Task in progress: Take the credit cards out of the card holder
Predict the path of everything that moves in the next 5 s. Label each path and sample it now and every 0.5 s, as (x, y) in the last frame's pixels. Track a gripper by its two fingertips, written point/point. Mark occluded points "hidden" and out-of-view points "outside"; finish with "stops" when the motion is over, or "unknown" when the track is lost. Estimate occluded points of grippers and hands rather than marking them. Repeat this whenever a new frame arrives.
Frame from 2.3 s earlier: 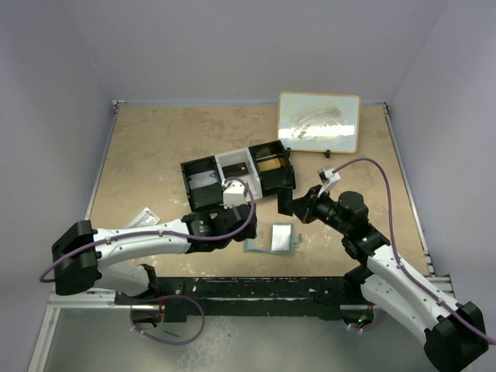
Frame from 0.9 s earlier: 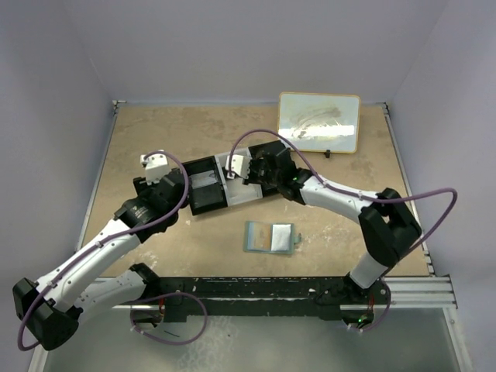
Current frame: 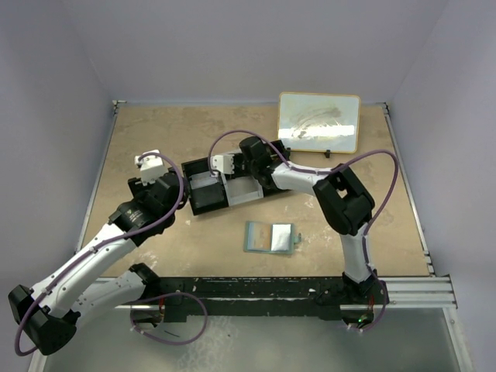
robot's left gripper: (148, 192)/(172, 186) (148, 192)/(171, 186) (148, 192)/(172, 186) (149, 193)/(173, 187) (151, 193)/(175, 188) (152, 193)/(175, 188) (153, 194)/(176, 189) (153, 194)/(177, 190) (154, 194)/(177, 190) (154, 195)/(178, 190) (160, 194)/(184, 190)
robot's right gripper: (238, 161)/(238, 161) (238, 163)/(238, 162) (237, 168)/(237, 158) (236, 172)/(236, 158) (236, 172)/(237, 157) (243, 148)/(257, 137) (254, 218)/(278, 218) (255, 233)/(273, 235) (251, 232)/(269, 234) (254, 234)/(268, 236) (251, 231)/(267, 234)

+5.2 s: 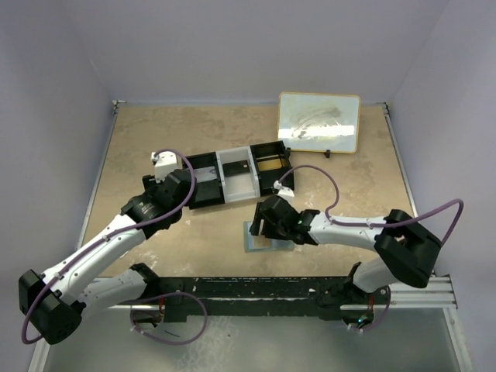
teal card holder: (269, 236) (265, 234) (263, 234) (262, 233) (262, 233) (260, 233) (257, 232) (254, 231) stops
gold credit card: (261, 236) (258, 234) (257, 234) (257, 233) (257, 233) (255, 233) (252, 232) (249, 232) stops
robot's left gripper: (161, 194)/(185, 190) (161, 194)/(185, 190) (162, 194)/(185, 190) (162, 194)/(185, 191) (162, 194)/(185, 191) (172, 198)/(194, 195) (202, 217)/(221, 214) (199, 220)/(219, 216) (190, 211)/(210, 206) (190, 213)/(210, 208) (210, 226)/(228, 222)
robot's right gripper: (251, 229)/(270, 232) (250, 229)/(265, 230) (247, 229)/(263, 230) (246, 229)/(263, 228) (246, 230)/(262, 229) (245, 228)/(259, 229) (239, 227)/(254, 228) (235, 227)/(254, 227) (237, 228)/(254, 226) (238, 229)/(253, 228) (234, 226)/(247, 227)

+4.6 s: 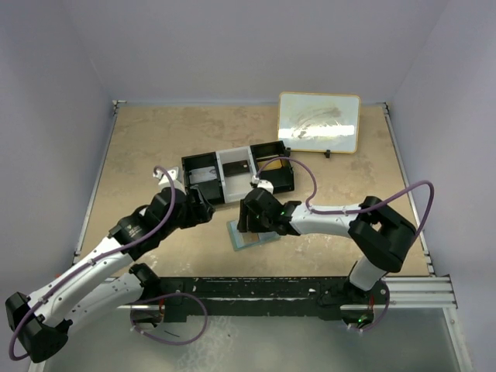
robot's left gripper: (194, 213)/(213, 209) (218, 233)/(234, 230) (229, 233)/(239, 231) (234, 234)/(241, 232) (239, 234)/(240, 234) (240, 233)/(241, 232) (239, 237)/(241, 237) (254, 241)/(265, 244) (255, 236)/(268, 239) (213, 218)/(233, 216) (177, 201)/(201, 199)
robot's right gripper: (238, 229)/(253, 228) (234, 226)/(247, 227) (234, 226)/(247, 227) (234, 226)/(247, 227) (231, 225)/(246, 226) (246, 217)/(267, 220) (269, 227)/(290, 233) (275, 229)/(295, 237) (275, 224)/(295, 233) (264, 216)/(283, 221) (251, 223)/(264, 226)

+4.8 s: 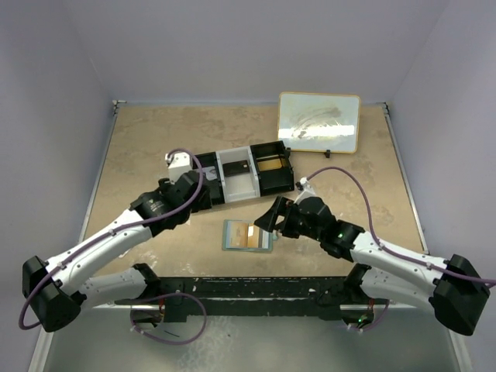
robot's left gripper: (182, 200)/(205, 197) (174, 202)/(197, 201) (175, 202)/(197, 202) (180, 203)/(201, 203) (198, 221)/(216, 219) (225, 236)/(238, 237) (230, 238)/(236, 238) (229, 240)/(233, 240) (229, 240)/(232, 241) (224, 234)/(228, 234) (242, 234)/(247, 235)
robot's right gripper: (255, 222)/(272, 226) (242, 227)/(252, 229) (238, 234)/(249, 236) (240, 234)/(249, 236) (247, 237)/(253, 239) (249, 237)/(254, 239) (250, 238)/(254, 240) (250, 239)/(251, 240) (248, 236)/(249, 236) (251, 236)/(251, 236) (255, 240)/(255, 240)

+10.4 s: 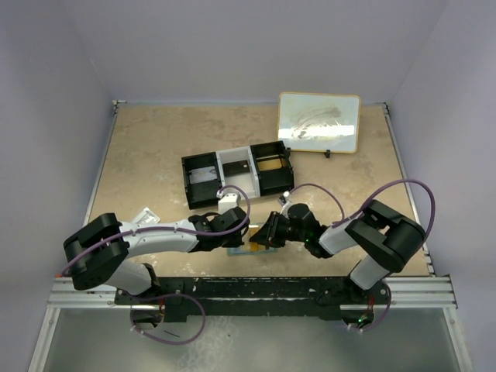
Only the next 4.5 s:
gold credit card: (255, 237) (256, 237) (263, 230) (270, 214) (270, 192) (270, 170) (269, 164) (268, 164) (267, 164) hidden
robot's left gripper: (240, 239)/(241, 239) (240, 240)/(241, 240) (237, 240)/(238, 240) (221, 219)/(235, 220) (173, 193)/(195, 192) (165, 193)/(188, 192) (165, 191)/(188, 191) (167, 191)/(190, 190) (157, 188)/(181, 184) (154, 188)/(177, 182)
robot's right gripper: (250, 239)/(252, 240) (251, 238)/(251, 238) (261, 233)/(261, 233) (273, 219)/(273, 219) (288, 193)/(288, 193) (286, 161)/(286, 161) (279, 148)/(279, 148) (275, 152)/(275, 152) (274, 154)/(274, 154) (273, 157)/(273, 157)

